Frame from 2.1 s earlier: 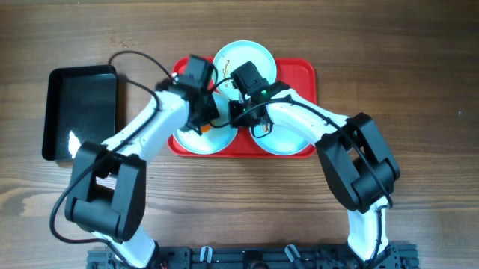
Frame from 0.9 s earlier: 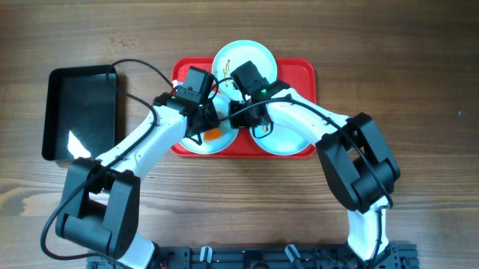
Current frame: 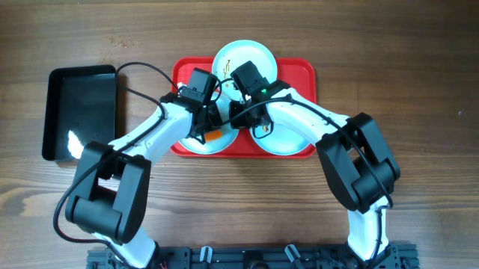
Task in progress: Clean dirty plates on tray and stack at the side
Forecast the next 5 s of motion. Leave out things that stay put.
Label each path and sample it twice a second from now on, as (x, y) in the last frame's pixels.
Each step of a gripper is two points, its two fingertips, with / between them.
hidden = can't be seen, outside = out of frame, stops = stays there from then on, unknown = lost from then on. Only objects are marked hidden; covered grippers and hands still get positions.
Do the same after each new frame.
light blue plate: (207, 123) (207, 123) (207, 123) (207, 123) (208, 124) (208, 125) (208, 125) (214, 121) (224, 117) (241, 113) (243, 100)
orange sponge: (212, 129) (204, 128) (196, 127) (188, 126) (206, 125) (206, 127) (194, 131) (187, 128) (182, 123) stops
robot's left gripper: (205, 126)/(214, 122) (210, 124)/(210, 124) (207, 123)/(207, 123) (181, 122)/(181, 122) (200, 115)/(200, 115) (211, 126)/(211, 126) (182, 129)/(182, 129) (175, 117)/(175, 117) (173, 112)/(173, 112) (174, 116)/(174, 116) (172, 118)/(172, 118)
robot's right gripper: (237, 122)/(238, 122) (237, 122)/(238, 122) (238, 123)/(238, 123) (238, 123)/(239, 123) (239, 125)/(239, 125) (240, 125)/(240, 125) (240, 126)/(240, 126) (247, 127)/(247, 127) (254, 106)/(254, 106) (267, 99)/(267, 99) (273, 88)/(274, 87)

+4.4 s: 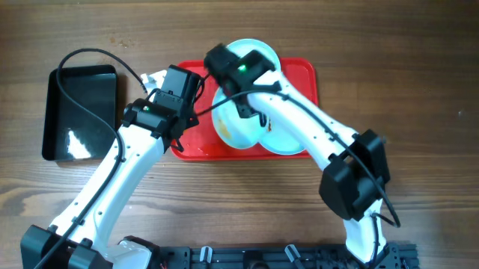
light blue plate: (240, 115) (243, 103) (245, 91) (236, 92) (225, 97) (208, 108) (208, 134) (206, 130) (211, 123) stops
orange sponge: (182, 123) (180, 124) (177, 125) (159, 128) (138, 130) (156, 129) (184, 124) (203, 132) (206, 126) (208, 124) (209, 123)
robot's left gripper: (174, 115)/(174, 115) (172, 118)/(172, 118) (172, 118)/(172, 118) (144, 121)/(144, 121) (131, 127)/(131, 127) (153, 123)/(153, 122) (182, 117)/(183, 117) (201, 128)/(202, 128) (205, 119)/(205, 119) (193, 124)/(213, 116) (197, 115)/(207, 111)
robot's right gripper: (267, 101)/(267, 101) (273, 88)/(273, 88) (277, 85)/(277, 85) (254, 84)/(255, 84) (246, 88)/(246, 88) (240, 101)/(240, 101) (238, 127)/(239, 127) (237, 122)/(237, 122) (244, 115)/(244, 115) stops

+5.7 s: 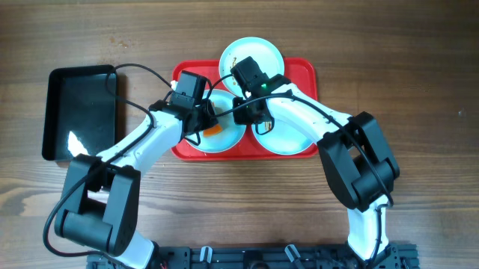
orange sponge: (210, 123) (210, 123) (198, 128) (206, 121) (208, 123) (209, 125) (206, 126) (193, 125) (189, 117) (207, 120) (211, 120)
robot's left gripper: (204, 120)/(211, 117) (207, 119)/(207, 119) (187, 128)/(187, 128) (177, 121)/(183, 118) (195, 121)/(206, 117) (204, 122)/(213, 118) (205, 123)/(205, 123) (180, 127)/(180, 127) (182, 97)/(182, 97) (210, 115)/(210, 115) (209, 117)/(209, 117)

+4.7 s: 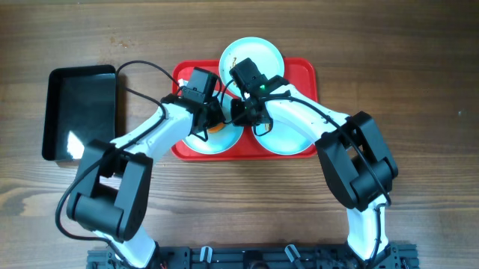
light blue plate: (211, 123) (211, 123) (209, 125) (210, 124) (211, 124) (211, 123) (211, 123) (211, 123) (221, 116) (233, 106) (245, 97)
orange sponge: (214, 122) (209, 119) (205, 120) (201, 116) (198, 112) (195, 113) (194, 121) (194, 125) (186, 126) (177, 127) (168, 128)
robot's left gripper: (212, 118)/(212, 118) (205, 115)/(205, 114) (200, 117)/(200, 117) (190, 121)/(190, 121) (193, 116)/(193, 116) (195, 111)/(195, 111) (192, 118)/(192, 118) (193, 122)/(193, 122) (177, 128)/(177, 128) (159, 108)/(159, 108) (162, 118)/(162, 118)
robot's right gripper: (242, 119)/(242, 119) (242, 119)/(242, 119) (240, 120)/(241, 120) (238, 122)/(238, 122) (238, 122)/(239, 122) (242, 119)/(242, 119) (243, 120)/(243, 120) (243, 120)/(243, 120) (239, 122)/(239, 122) (244, 117)/(245, 117) (277, 86)/(277, 86)

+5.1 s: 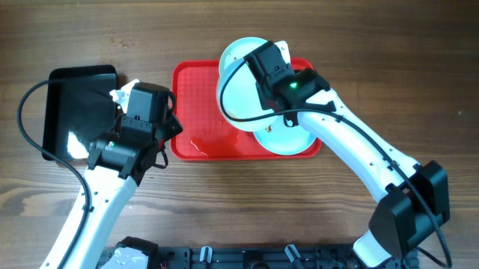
light blue plate: (248, 95) (242, 85) (242, 86) (237, 93) (275, 88) (346, 72) (363, 90) (358, 97) stops
light blue plate: (251, 68) (251, 68) (251, 68) (251, 68) (251, 68) (251, 68) (251, 68) (251, 68) (251, 68) (251, 68) (242, 77)
robot's left gripper: (162, 118)/(162, 118) (162, 120)/(162, 120) (163, 121)/(163, 121) (165, 122)/(165, 122) (165, 124)/(165, 124) (165, 124)/(165, 124) (165, 124)/(165, 124) (166, 124)/(166, 124) (168, 122)/(168, 122) stops
robot's right gripper: (284, 84)/(285, 84) (270, 72)/(270, 72) (272, 73)/(272, 73) (262, 79)/(262, 79) (265, 94)/(265, 94) (382, 86)/(382, 86) (387, 97)/(401, 108) (334, 82)/(358, 95) (285, 63)/(311, 64) (278, 67)/(289, 69) (270, 72)/(271, 72)

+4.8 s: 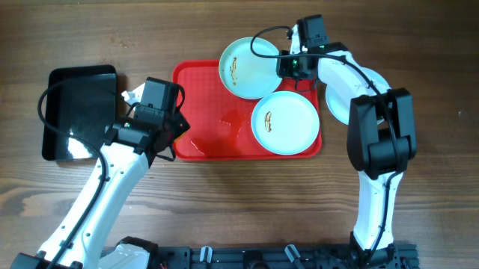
light blue plate: (251, 68) (229, 89) (215, 104) (213, 109) (212, 114) (210, 119) (207, 125) stops
orange sponge: (174, 129) (174, 129) (176, 128) (179, 126) (182, 124) (187, 122) (195, 118) (202, 123) (203, 129) (196, 130) (189, 130)
robot's left gripper: (171, 124)/(171, 124) (171, 124)/(171, 124) (171, 124)/(171, 124) (171, 122)/(171, 122) (174, 124)/(174, 124) (180, 114)/(180, 114) (193, 113)/(193, 113) (202, 120)/(202, 120) (202, 126)/(202, 126) (187, 128)/(187, 128) (178, 128)/(178, 128)
robot's right gripper: (277, 70)/(280, 70) (253, 83)/(253, 83) (249, 108)/(249, 108) (236, 121)/(246, 120) (233, 124)/(244, 122) (235, 124)/(241, 124) (238, 124)/(238, 124) stops

